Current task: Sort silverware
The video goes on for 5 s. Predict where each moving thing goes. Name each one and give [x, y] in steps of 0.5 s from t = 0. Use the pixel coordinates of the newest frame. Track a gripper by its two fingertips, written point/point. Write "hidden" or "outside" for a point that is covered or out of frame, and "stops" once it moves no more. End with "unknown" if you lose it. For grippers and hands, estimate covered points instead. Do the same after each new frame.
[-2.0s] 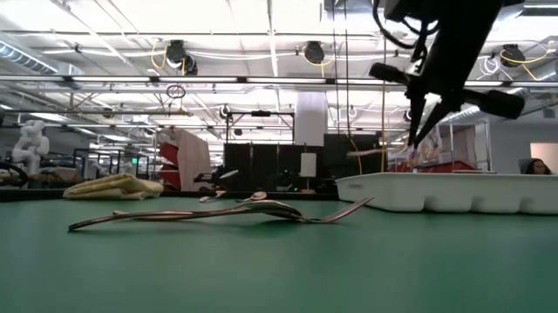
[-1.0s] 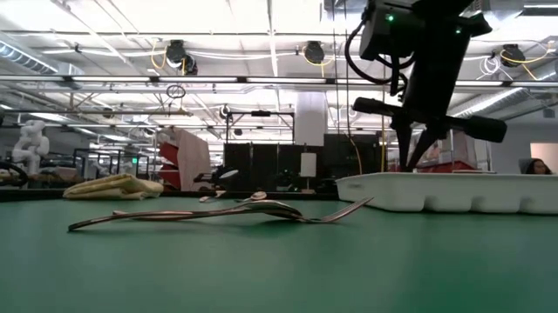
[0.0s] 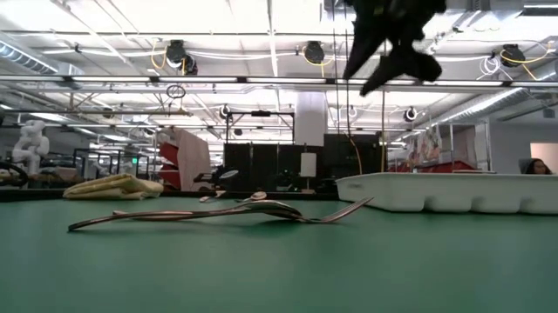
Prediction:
copper fork: [223, 215] [223, 215] [223, 215] [223, 215] [228, 204] [236, 186] [244, 168] [291, 62] [338, 61] [403, 152] [449, 215]
copper spoon: [214, 211] [214, 211] [214, 211] [214, 211] [213, 199] [211, 179] [209, 159] [267, 62] [296, 51] [273, 97] [264, 120]
robot's left gripper: outside [185, 51]/[185, 37] [222, 134]/[225, 128] [248, 151]/[255, 147] [241, 192]/[247, 198] [231, 220]/[233, 224] [228, 167]/[228, 167] [294, 72]/[294, 71] [334, 17]/[334, 16] [278, 128]/[278, 127] [265, 123]/[264, 123]
robot's right gripper: [345, 83]/[360, 96] [411, 62]/[420, 70] [419, 69]/[426, 69] [417, 67]/[423, 67] [415, 65]/[423, 66] [416, 66]/[424, 67] [416, 66]/[424, 67] [407, 70]/[411, 75] outside/[395, 17] outside outside

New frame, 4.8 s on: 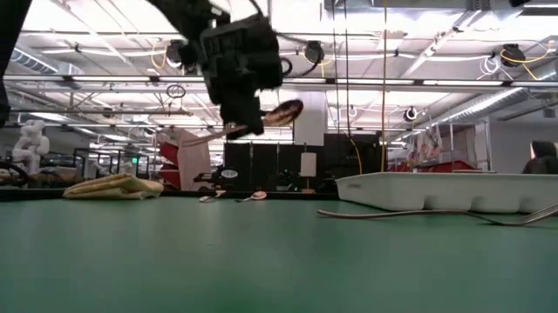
copper spoon: [246, 124] [292, 113] [335, 128] [363, 138] [364, 165] hidden hidden hidden hidden hidden hidden
robot's left gripper: [260, 127]/[260, 126] [297, 118]/[296, 118] [350, 139]/[350, 139] [376, 149]/[376, 149] [373, 173]/[373, 173] [374, 172]/[370, 174] [365, 164]/[357, 169] [294, 87]/[295, 84] [234, 151]/[238, 151] [231, 174]/[236, 174] [221, 173]/[228, 174]
robot's right gripper: outside outside outside outside outside outside outside outside/[417, 12] outside/[408, 18] outside/[408, 18] [399, 4]/[410, 21]

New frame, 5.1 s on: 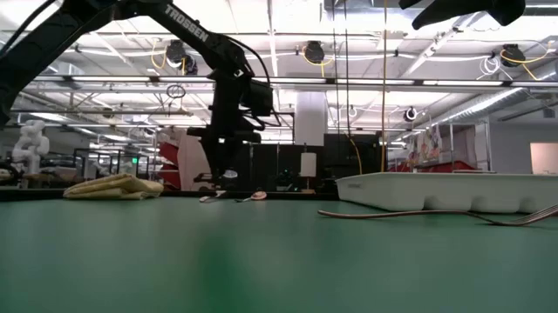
copper knife: [212, 197] [213, 196] [214, 195] [214, 195] [214, 195] [210, 189] [253, 146] [337, 106] [374, 127] [410, 148] [432, 161]
robot's left gripper: [214, 172]/[221, 173] [218, 169]/[234, 172] [219, 178]/[235, 184] [220, 192]/[236, 198] [220, 195]/[227, 198] [225, 199]/[225, 199] [269, 145]/[269, 145] [386, 83]/[386, 83] [437, 120]/[437, 120] [424, 133]/[424, 133] [438, 160]/[438, 159]
robot's right gripper: [400, 6]/[412, 23] [411, 31]/[422, 47] [408, 27]/[419, 44] [406, 24]/[418, 42] [403, 19]/[415, 39] [399, 12]/[412, 34] outside/[405, 2] outside outside outside outside

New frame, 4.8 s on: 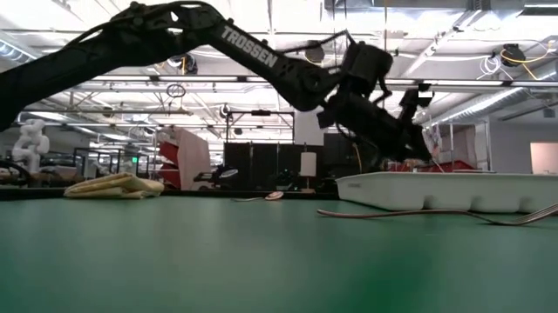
copper fork: [449, 215] [449, 215] [449, 215] [449, 215] [449, 215] [449, 215] [449, 215] [448, 215] [394, 209] [368, 165] [402, 75]
robot's left gripper: [433, 155]/[433, 155] [439, 163]/[442, 158] [426, 154]/[431, 140] outside outside outside outside outside outside outside outside
robot's right gripper: outside outside outside outside outside outside outside [527, 226]/outside [499, 224]/[501, 225] [448, 141]/[448, 141] outside

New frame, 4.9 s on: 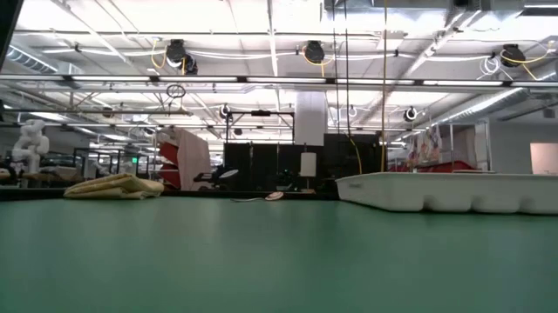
copper fork: [403, 74] [397, 81] [394, 89] [400, 99] [424, 108] [464, 136] [459, 151] [447, 164] hidden hidden hidden
robot's left gripper: outside outside outside [265, 21]/[266, 8] [291, 61]/[290, 46] [295, 58]/[294, 43] [297, 57]/[296, 43] [297, 59]/[296, 45] [298, 61]/[298, 48] [298, 68]/[300, 56] [299, 68]/[301, 56]
robot's right gripper: [463, 9]/[463, 9] [436, 14]/[436, 14] [415, 51]/[415, 51] [412, 62]/[412, 62] [439, 55]/[439, 55] [497, 87]/[497, 87] [489, 124]/[489, 124] [477, 146]/[477, 146] [459, 165]/[459, 165] [445, 180]/[445, 180] [420, 174]/[418, 170]

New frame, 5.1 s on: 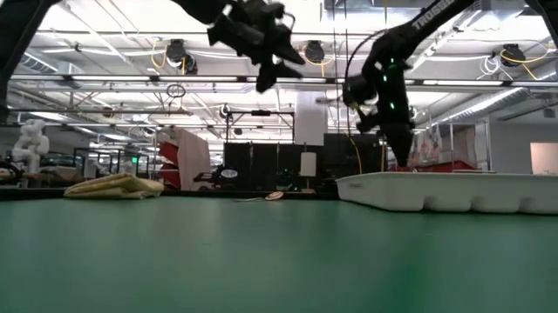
robot's left gripper: [302, 76]/[304, 63] [373, 89]/[377, 72] [402, 99]/[404, 94] [400, 118]/[400, 118] [400, 147]/[400, 147] [408, 152]/[408, 152] [409, 171]/[409, 171] [386, 156]/[386, 156] [319, 53]/[319, 53] outside outside
robot's right gripper: [406, 168]/[407, 165] [409, 88]/[415, 88] [437, 36]/[444, 38] [438, 27]/[445, 30] [434, 20]/[440, 24] [427, 14]/[433, 19] [422, 31]/[428, 34] [430, 79]/[433, 80] [404, 118]/[404, 118] [391, 159]/[391, 159] [402, 178]/[402, 178]

